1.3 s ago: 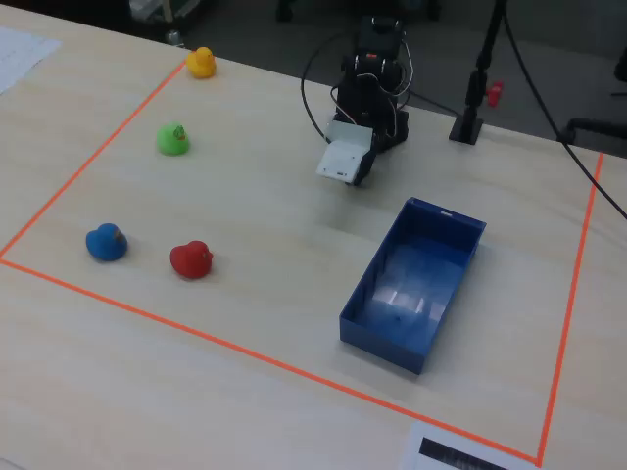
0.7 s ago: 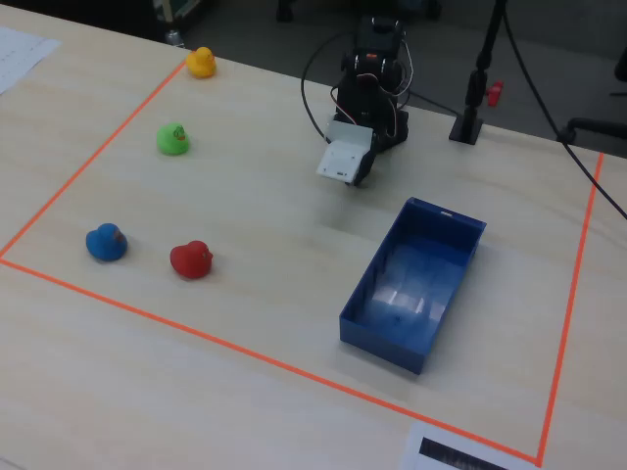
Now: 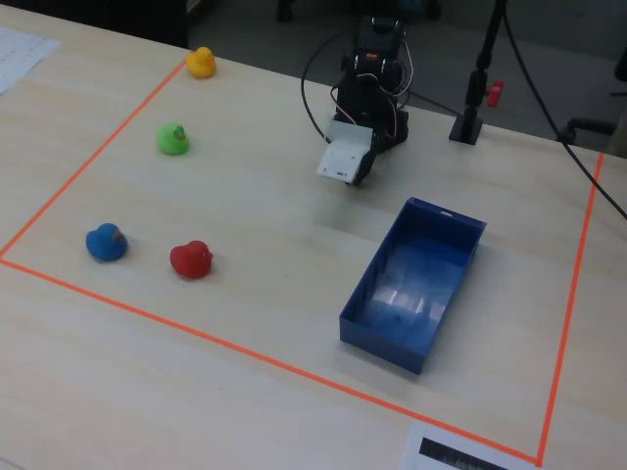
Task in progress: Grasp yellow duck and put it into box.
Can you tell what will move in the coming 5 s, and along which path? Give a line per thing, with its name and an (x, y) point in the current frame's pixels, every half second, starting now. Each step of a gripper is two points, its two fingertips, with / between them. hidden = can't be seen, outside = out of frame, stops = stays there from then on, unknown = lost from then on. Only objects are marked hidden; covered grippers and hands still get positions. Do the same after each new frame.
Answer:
gripper: (351, 186)/(351, 186) (351, 186)/(351, 186) (351, 186)/(351, 186) (352, 187)/(352, 187) (328, 200)/(328, 200) (247, 173)/(247, 173) (185, 120)/(185, 120) (176, 89)/(176, 89) (198, 60)/(198, 60) (231, 48)/(231, 48) (226, 57)/(217, 67)

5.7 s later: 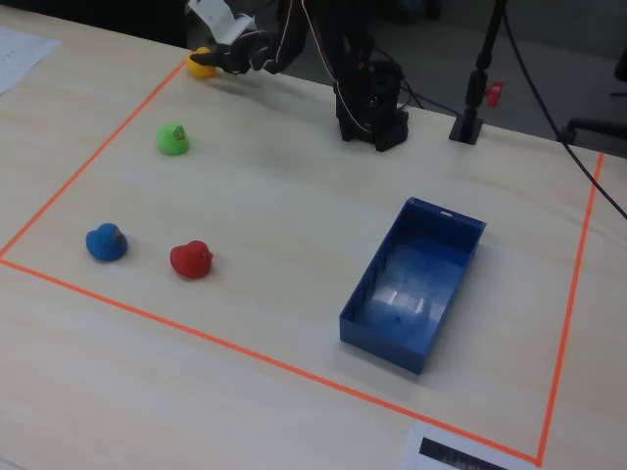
yellow rubber duck: (201, 64) (199, 65) (185, 68) (162, 82) (262, 135) (371, 182) (414, 235) (424, 258) (413, 262) (401, 265) (397, 266)
gripper: (204, 41)/(191, 53) (193, 45)/(184, 55) (174, 48)/(173, 50) (144, 73)/(143, 73) (244, 151)/(245, 152) (374, 189)/(377, 189) (422, 260)/(426, 262) (384, 295)/(391, 297) (360, 259)/(384, 261) (320, 176)/(320, 176) (351, 187)/(351, 187)

